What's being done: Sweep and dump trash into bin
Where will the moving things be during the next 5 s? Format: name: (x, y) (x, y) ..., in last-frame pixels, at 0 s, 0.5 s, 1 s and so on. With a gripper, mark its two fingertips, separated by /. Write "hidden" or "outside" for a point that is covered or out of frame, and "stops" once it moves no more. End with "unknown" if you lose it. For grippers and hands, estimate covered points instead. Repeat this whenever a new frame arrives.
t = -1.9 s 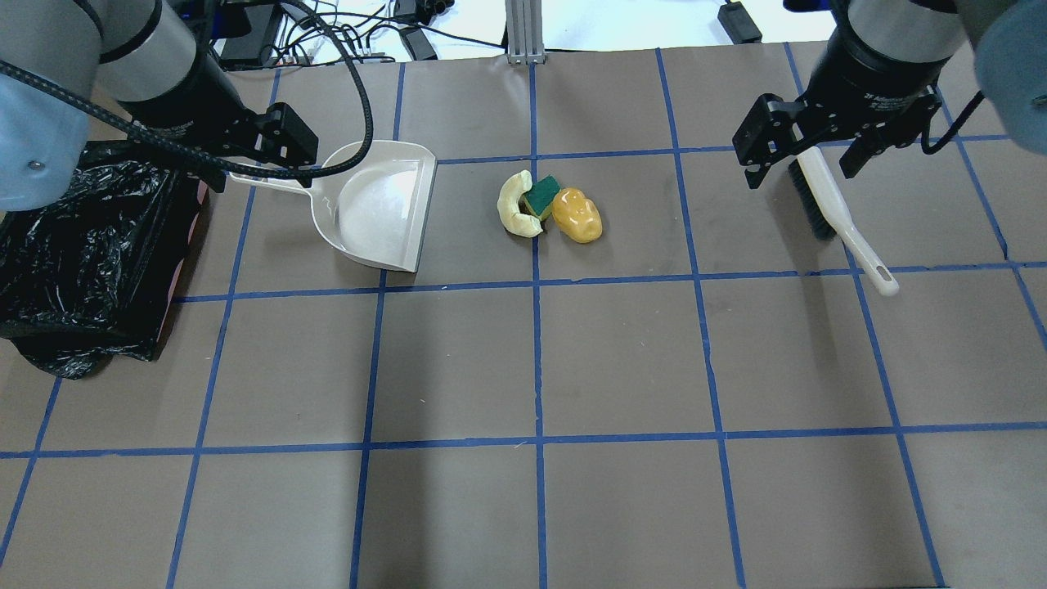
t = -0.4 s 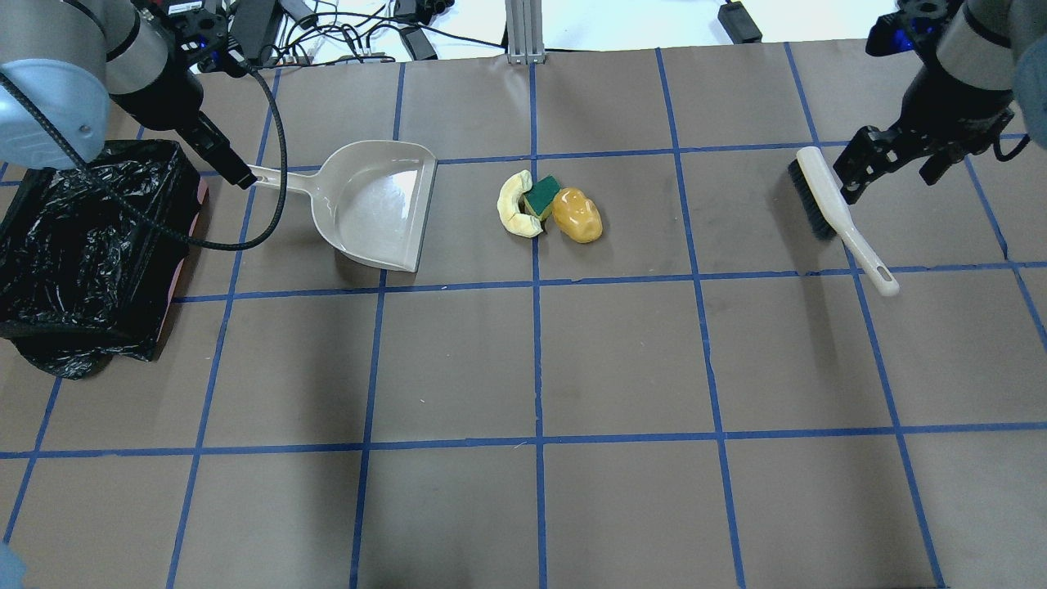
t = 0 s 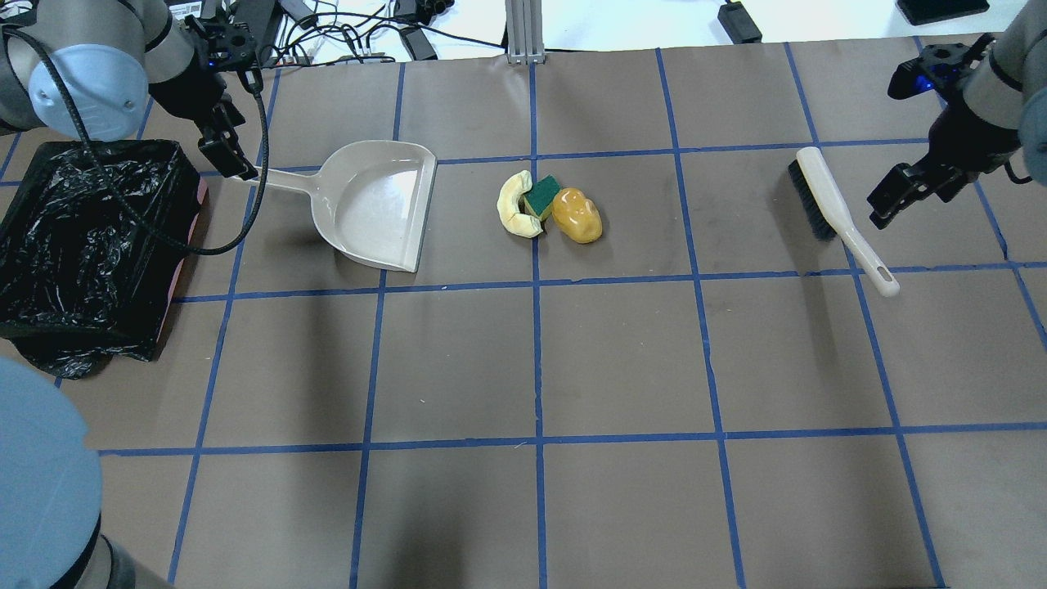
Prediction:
white hand brush with black bristles: (836, 213) (836, 213) (836, 213) (836, 213) (836, 213) (836, 213) (836, 212) (838, 207) (841, 202) (791, 200) (738, 198)
robot's left gripper: (241, 129)/(253, 177) (262, 136)/(255, 184) (267, 142)/(255, 188) (259, 151)/(248, 195) (255, 161)/(246, 202) (265, 166)/(257, 202) (267, 171)/(261, 202) (274, 174)/(269, 200) (277, 179)/(274, 197) stops
robot's right gripper: (876, 222)/(937, 198) (863, 238)/(917, 216) (848, 245)/(904, 233) (840, 263)/(891, 252) (844, 265)/(882, 258) (847, 265)/(877, 259) (847, 266)/(875, 261) (855, 265)/(870, 262) (857, 255)/(873, 253) (834, 243)/(851, 242) (749, 242)/(766, 241)

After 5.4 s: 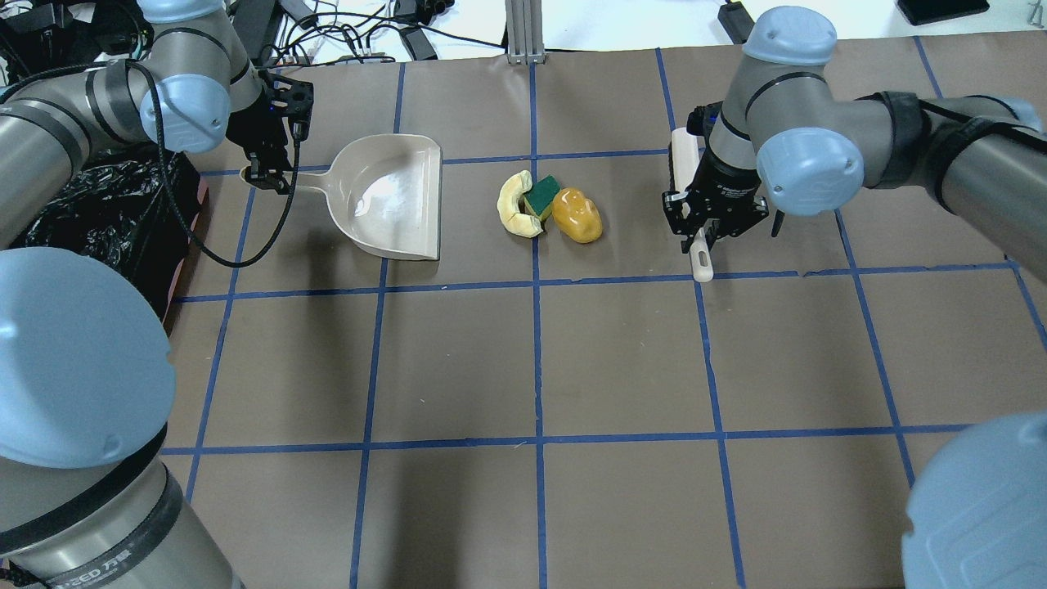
white hand brush with black bristles: (692, 196) (646, 214) (619, 228) (594, 228) (563, 220) (530, 212) (498, 208) (469, 209) (441, 209) (428, 201) (416, 191)
pale yellow curved peel: (515, 205) (515, 205) (515, 205) (511, 203) (489, 200) (460, 196) (431, 193) (410, 194) (391, 195) (381, 197) (372, 199)
green and yellow sponge: (542, 196) (542, 196) (542, 196) (538, 194) (516, 188) (486, 182) (457, 177) hidden hidden hidden hidden
orange-yellow toy potato: (576, 214) (576, 214) (575, 214) (561, 213) (533, 207) (501, 201) (469, 198) (440, 199) (411, 201) (402, 204) (395, 206)
robot's right gripper: (686, 249)/(703, 250) (632, 266)/(649, 268) (606, 282)/(622, 285) (583, 282)/(600, 284) (551, 269)/(567, 272) (521, 265)/(537, 268) (484, 259)/(500, 262) (447, 259)/(463, 262) (418, 258)/(434, 262) (391, 252)/(406, 257) (367, 235)/(383, 242)

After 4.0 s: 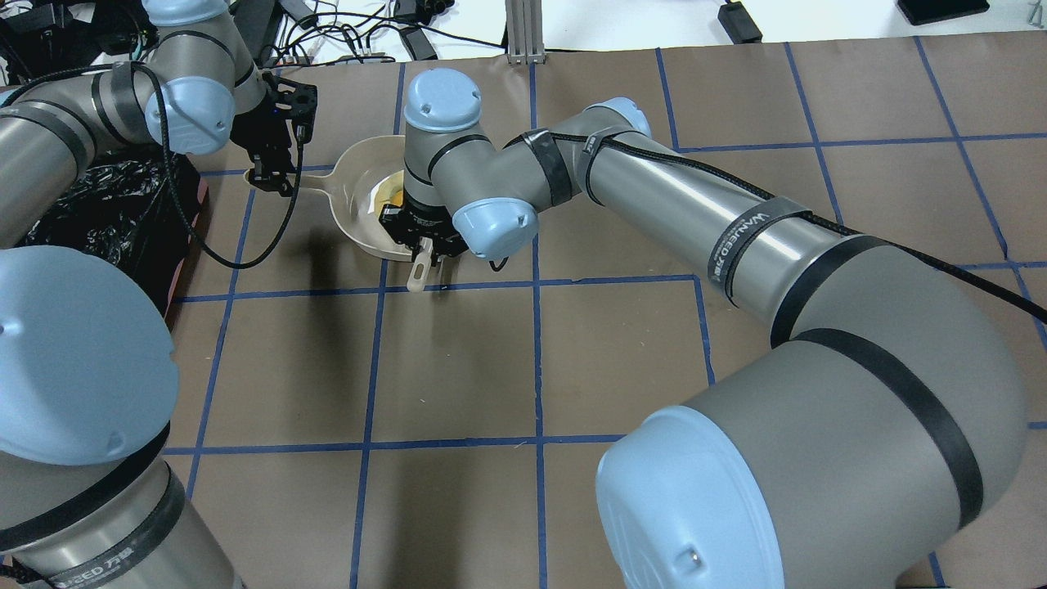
beige dustpan: (381, 195) (382, 196) (383, 197) (384, 198) (383, 191) (382, 184) (326, 176) (248, 167) (170, 158) (114, 169) (70, 189)
white hand brush with black bristles: (438, 209) (427, 200) (415, 190) (403, 181) (499, 157) (602, 132) (678, 140) (743, 161) (808, 182) (836, 192) (844, 195)
pale yellow curved peel: (389, 195) (380, 197) (371, 199) (362, 201) (362, 194) (362, 186) (305, 179) (226, 174) (147, 169) hidden hidden
green and yellow sponge: hidden hidden hidden hidden hidden (404, 159) (348, 153) (270, 144) (191, 136) (130, 146) (79, 167)
orange-yellow toy potato: (409, 201) (402, 204) (394, 207) (387, 209) (388, 203) (389, 195) (332, 188) (252, 181) (172, 174) (110, 186) (58, 207)
robot's left gripper: (292, 180)/(290, 196) (294, 179)/(292, 195) (295, 179)/(293, 195) (296, 182)/(293, 198) (296, 181)/(294, 197) (294, 176)/(292, 192) (259, 164)/(258, 181) (183, 153)/(183, 171) (66, 169)/(67, 187) outside outside
robot's right gripper: (416, 258)/(432, 262) (389, 251)/(404, 256) (367, 234)/(383, 240) (376, 219)/(392, 226) (420, 205)/(437, 212) (561, 181)/(578, 184) (709, 175)/(727, 177) (810, 203)/(828, 203) (830, 230)/(848, 230) (858, 248)/(876, 247) (861, 250)/(878, 248)

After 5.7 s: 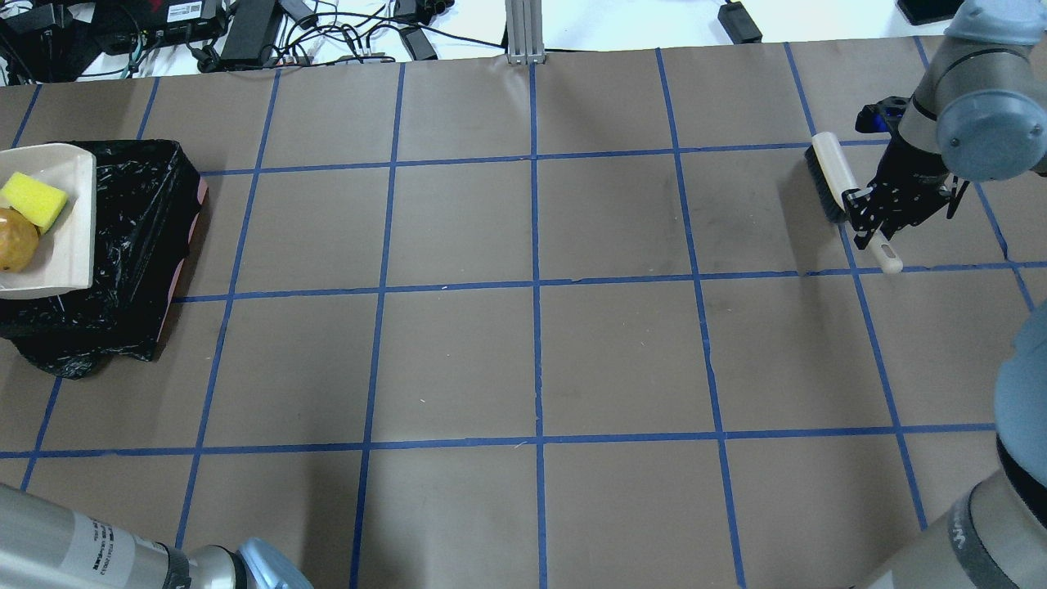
beige dustpan: (31, 219) (24, 241) (22, 254) (24, 263) (21, 264) (16, 261) (13, 254) (10, 246) (24, 232) (61, 210) (154, 186)
pale yellow curved peel: hidden hidden hidden (2, 272) hidden hidden hidden hidden (138, 216) (132, 223) (131, 223)
green and yellow sponge: (33, 200) (30, 221) (31, 235) (37, 242) (35, 243) (31, 242) hidden hidden hidden hidden hidden
orange-yellow toy potato: (10, 239) (8, 261) (10, 276) (12, 283) (9, 284) (14, 282) (48, 279) (82, 275) (99, 275) stops
robot's left gripper: outside outside outside outside outside outside outside outside outside outside (19, 123)/(9, 144)
robot's right gripper: (860, 246)/(877, 244) (856, 246)/(873, 245) (855, 248)/(872, 246) (851, 248)/(873, 247) (845, 244)/(886, 242) (856, 211)/(921, 206) (894, 166)/(974, 162) (819, 154)/(905, 149) (765, 166)/(850, 164) (741, 185)/(825, 179) (742, 188)/(827, 180)

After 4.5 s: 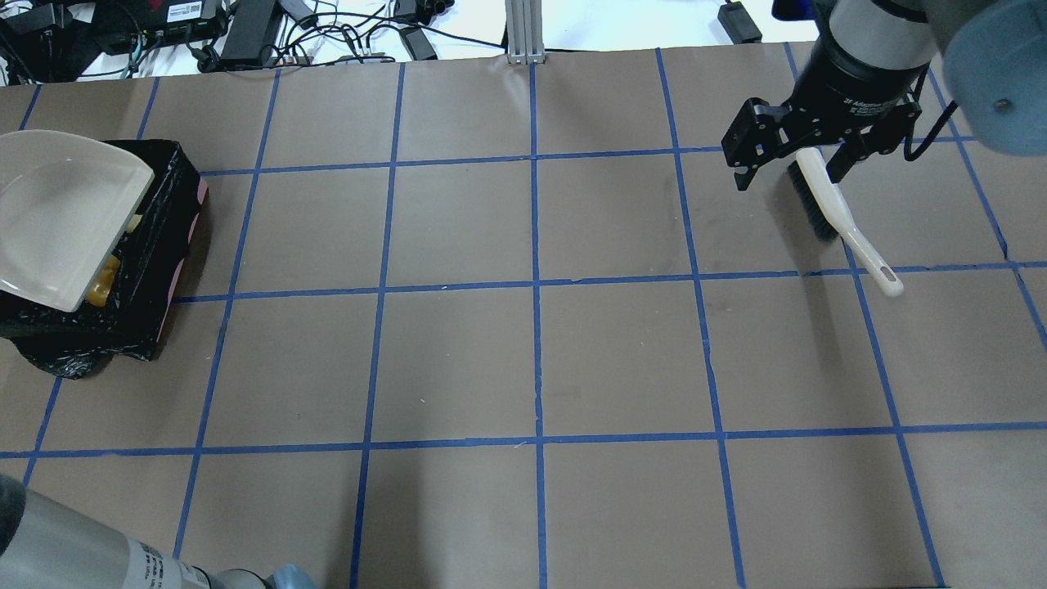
beige dustpan: (52, 213) (145, 189) (238, 164) (318, 168) (372, 186) (381, 193) (380, 196) stops
robot's left gripper: outside (8, 126)/outside (135, 114)/(127, 134) (219, 138)/(212, 155) (281, 158)/(275, 174) (292, 166)/(287, 182) (291, 167)/(286, 183) (292, 169)/(286, 188) (284, 149)/(274, 183) (279, 119)/(282, 156) (264, 115)/(298, 147)

